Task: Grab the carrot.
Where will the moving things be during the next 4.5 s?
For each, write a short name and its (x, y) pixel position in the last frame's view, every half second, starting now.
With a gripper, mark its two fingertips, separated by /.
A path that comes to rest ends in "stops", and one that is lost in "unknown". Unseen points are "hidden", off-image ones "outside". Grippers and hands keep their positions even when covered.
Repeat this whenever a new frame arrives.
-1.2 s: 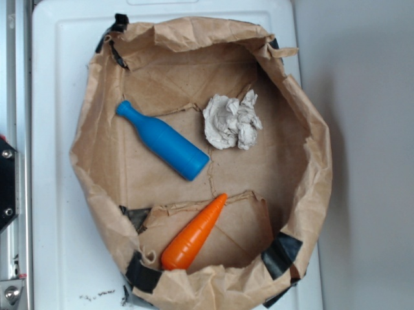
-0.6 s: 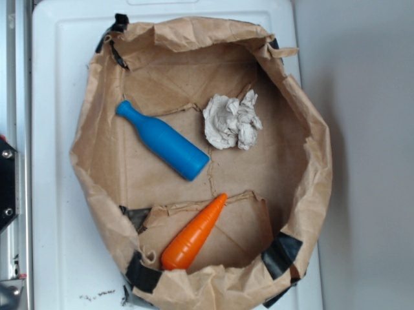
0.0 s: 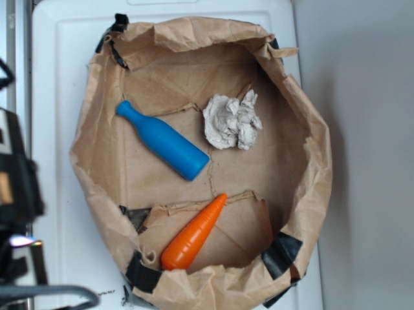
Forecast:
orange toy carrot: (193, 235) (193, 235) (193, 235) (193, 235) (193, 235) hidden hidden hidden hidden (221, 238)
black robot gripper: outside (72, 132)/(93, 244) (100, 161)/(152, 271) (124, 163)/(177, 268) (141, 153)/(181, 253) (154, 155)/(178, 248) (168, 167)/(178, 247) (182, 179)/(178, 246) (197, 191)/(191, 252) (224, 196)/(218, 252)

